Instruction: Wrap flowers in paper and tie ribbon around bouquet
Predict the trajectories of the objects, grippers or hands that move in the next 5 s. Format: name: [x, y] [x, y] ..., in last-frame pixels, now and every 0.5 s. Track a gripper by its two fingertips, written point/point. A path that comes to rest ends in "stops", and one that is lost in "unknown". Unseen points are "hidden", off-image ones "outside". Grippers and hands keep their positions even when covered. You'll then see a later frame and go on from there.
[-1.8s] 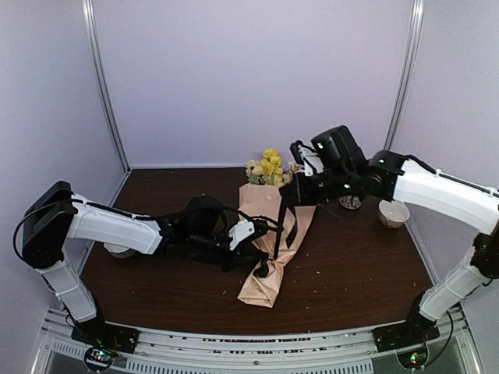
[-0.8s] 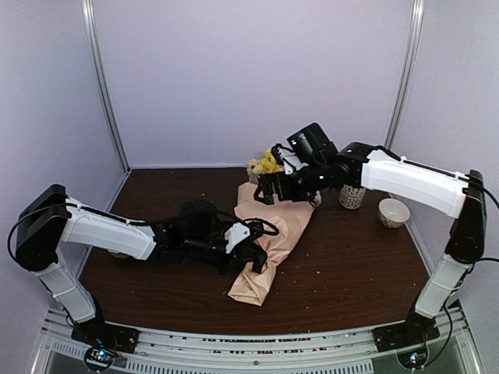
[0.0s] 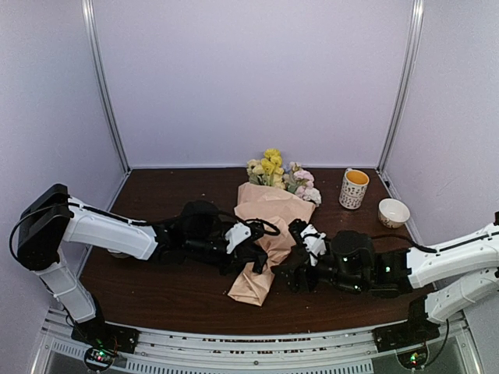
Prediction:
black printed ribbon: hidden hidden hidden [238, 252] [231, 250] [229, 249] [228, 251] [245, 271] [278, 299] [285, 306] [271, 301]
robot's left gripper: [259, 257]/[259, 257] [258, 257]/[258, 258] [258, 257]/[258, 257] [243, 239]/[250, 266] [198, 204]/[212, 212] [204, 234]/[210, 236] [206, 229]/[207, 230] [243, 276]/[243, 276] [310, 296]/[310, 297] [307, 278]/[299, 312] [218, 210]/[233, 233]
robot's right gripper: [272, 268]/[292, 249] [255, 271]/[264, 265] [264, 267]/[264, 267] [270, 255]/[270, 255] [271, 258]/[271, 258] [271, 258]/[271, 258] [266, 242]/[266, 242] [259, 235]/[259, 235] [260, 239]/[260, 239] [258, 239]/[258, 239] [243, 234]/[243, 234]

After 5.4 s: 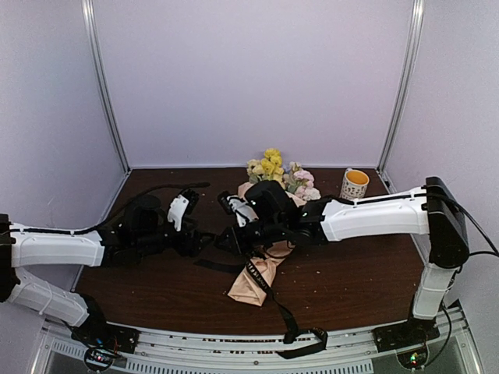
black printed ribbon: [270, 297] [270, 297] [270, 297] [270, 297] [270, 296] [272, 294] [274, 293] [274, 293] [274, 292] [273, 290] [276, 286]
robot's left gripper: [199, 224]/[215, 236] [198, 228]/[211, 236] [220, 232]/[228, 247] [229, 250]/[236, 267] [230, 249]/[236, 261] [228, 251]/[228, 252] [233, 236]/[239, 251] [244, 242]/[248, 257] [249, 245]/[249, 246] [236, 244]/[236, 244] [227, 248]/[227, 249]
robot's right gripper: [217, 243]/[220, 242] [211, 237]/[235, 217] [273, 176]/[302, 158] [262, 257]/[271, 248] [260, 257]/[265, 252] [264, 253]/[264, 253] [264, 253]/[264, 253] [263, 252]/[263, 252] [263, 251]/[265, 250] [265, 250]/[265, 250] [275, 251]/[275, 251]

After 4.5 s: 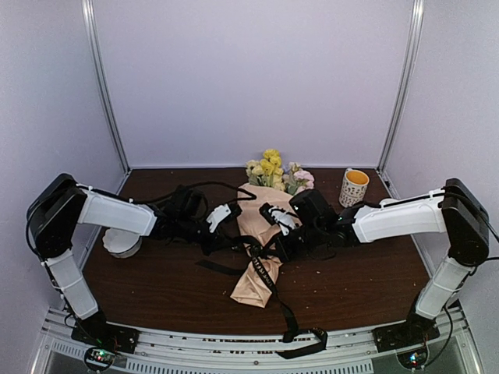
robot's left gripper: [235, 244]/[235, 244] [227, 249]/[227, 249] [214, 250]/[219, 255] [216, 226]/[226, 246] [261, 229]/[261, 254] [264, 239]/[262, 259] [265, 238]/[265, 253] [267, 246]/[267, 247] stops
robot's right gripper: [265, 250]/[265, 250] [275, 252]/[275, 252] [275, 252]/[275, 252] [272, 253]/[272, 253] [271, 253]/[271, 253] [271, 253]/[271, 253] [271, 253]/[271, 253] [270, 254]/[272, 253] [272, 242]/[276, 241] [266, 248]/[270, 248] [267, 248]/[269, 247]

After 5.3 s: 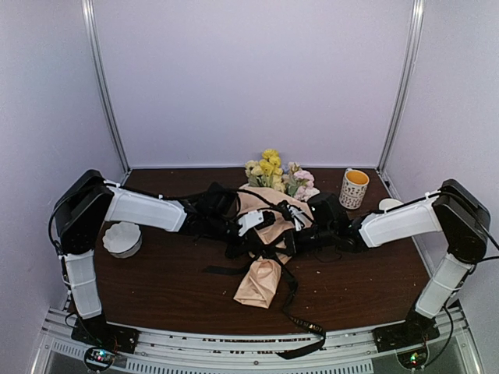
robot's left gripper: [263, 246]/[263, 248] [262, 241]/[264, 252] [264, 240]/[266, 249] [264, 243]/[265, 244] [263, 240]/[265, 247] [262, 239]/[265, 251] [245, 199]/[255, 230] [219, 155]/[243, 175] [248, 220]/[256, 240] [251, 227]/[259, 247] [249, 233]/[254, 250]
robot's right gripper: [269, 247]/[270, 247] [268, 247]/[268, 247] [267, 246]/[268, 246] [272, 249]/[275, 248] [275, 248]/[281, 247] [276, 258]/[276, 258] [276, 260]/[276, 260] [271, 253]/[271, 253] [269, 258]/[272, 259] [277, 240]/[284, 241] [268, 247]/[275, 248]

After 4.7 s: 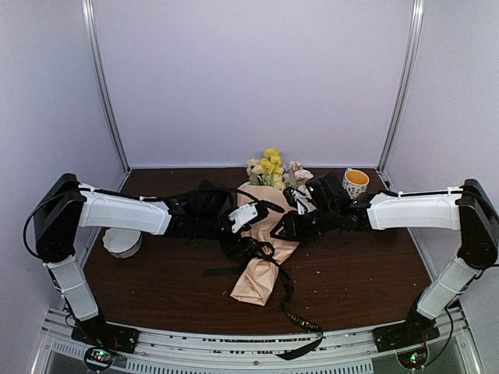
robot's left gripper: [250, 229]/[257, 250] [250, 236]/[254, 251] [252, 238]/[255, 250] [252, 239]/[256, 259] [257, 235]/[261, 252] [256, 236]/[261, 252] [256, 236]/[261, 252] [256, 235]/[261, 251] [254, 233]/[260, 248] [252, 234]/[258, 249] [250, 234]/[256, 249]
robot's right gripper: [271, 235]/[279, 236] [267, 249]/[273, 250] [267, 249]/[267, 249] [263, 250]/[263, 250] [264, 252]/[264, 252] [264, 252]/[271, 252] [283, 239]/[286, 239] [269, 252]/[271, 252] [261, 248]/[264, 248] [258, 246]/[262, 247] [258, 248]/[258, 248]

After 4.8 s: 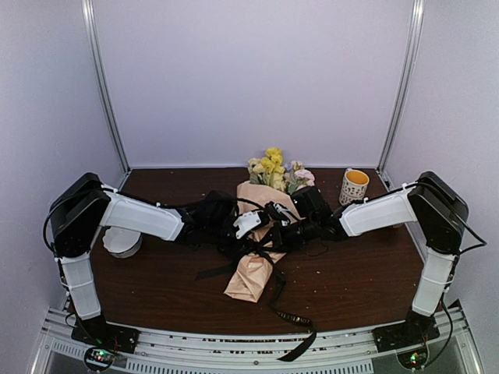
robot's left gripper: [250, 234]/[257, 249] [247, 231]/[254, 246] [246, 230]/[254, 246] [248, 231]/[255, 246] [248, 231]/[255, 247] [248, 232]/[255, 247] [244, 211]/[253, 229] [250, 240]/[255, 246] [255, 243]/[260, 250] [256, 246]/[257, 247] [255, 246]/[255, 247]

